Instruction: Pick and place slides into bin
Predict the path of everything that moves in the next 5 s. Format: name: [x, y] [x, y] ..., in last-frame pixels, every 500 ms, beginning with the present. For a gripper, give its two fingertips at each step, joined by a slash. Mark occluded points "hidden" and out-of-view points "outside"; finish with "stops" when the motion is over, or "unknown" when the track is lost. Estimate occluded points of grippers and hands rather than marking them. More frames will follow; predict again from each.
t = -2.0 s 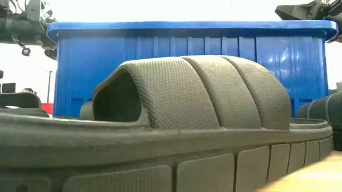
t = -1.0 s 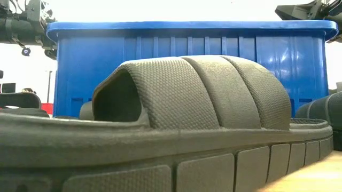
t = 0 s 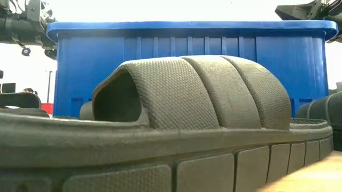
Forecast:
left gripper: [79, 33]/[79, 37] [79, 33]/[79, 37] [79, 33]/[79, 37] [79, 33]/[79, 37] [79, 21]/[80, 25] [69, 0]/[72, 1] outside outside outside outside outside

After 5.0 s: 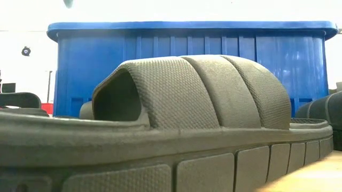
black slide sandal: [329, 122] [329, 122] [329, 122] [329, 122] [329, 122] [328, 122] [327, 121] [326, 120] [326, 120] [326, 115] [327, 104]
right gripper: outside outside outside outside outside outside [330, 101]/[341, 101] [323, 106]/[341, 106] [314, 111]/[341, 111] [315, 103]/[341, 103] [324, 88]/[341, 88]

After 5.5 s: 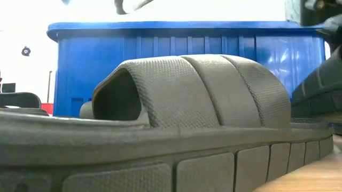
black slide sandal: [327, 93] [328, 85] [327, 80] [326, 77] [325, 65] [320, 37] hidden hidden hidden hidden hidden
right gripper: [332, 72]/[341, 72] [339, 61]/[341, 61] [339, 53]/[341, 53] [338, 51]/[341, 51] [336, 36]/[341, 36] [332, 5]/[341, 5] outside outside outside outside outside

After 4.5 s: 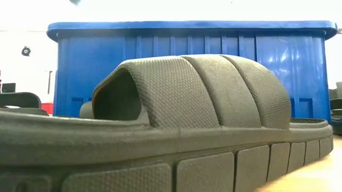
black slide sandal: hidden hidden [195, 3] [195, 8] [199, 19] hidden hidden hidden hidden hidden hidden
right gripper: outside outside outside outside outside [198, 48]/[206, 48] [203, 59]/[211, 59] [208, 76]/[216, 76] [211, 91]/[219, 91] [211, 97]/[224, 97] [211, 101]/[228, 101]

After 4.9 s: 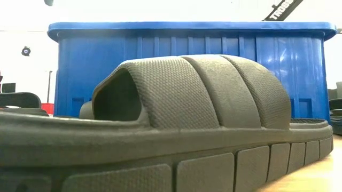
right gripper: [211, 101]/[227, 101] [210, 101]/[231, 101] [209, 101]/[234, 101] [207, 89]/[234, 89] [206, 77]/[232, 77] outside outside outside outside outside outside

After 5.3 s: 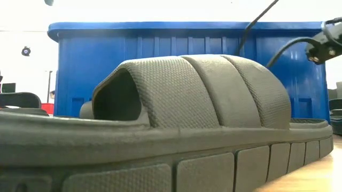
black slide sandal: [337, 118] [337, 118] [337, 118] [337, 118] [337, 117] [337, 106] [337, 81] [337, 56] hidden hidden hidden
blue plastic bin: [192, 77] [192, 77] [187, 77] [180, 77] [179, 77] [178, 77] [174, 76] [171, 75] stops
black slide sandal: [102, 120] [102, 120] [102, 120] [102, 120] [102, 120] [102, 120] [95, 120] [91, 119] stops
black slide sandal: [19, 111] [19, 111] [19, 111] [19, 111] [19, 111] [19, 111] [14, 110] [10, 110] stops
right gripper: outside outside outside [325, 114]/[341, 114] [327, 116]/[341, 116] [333, 105]/[341, 105] [333, 73]/[341, 73] [336, 43]/[341, 43] outside outside outside

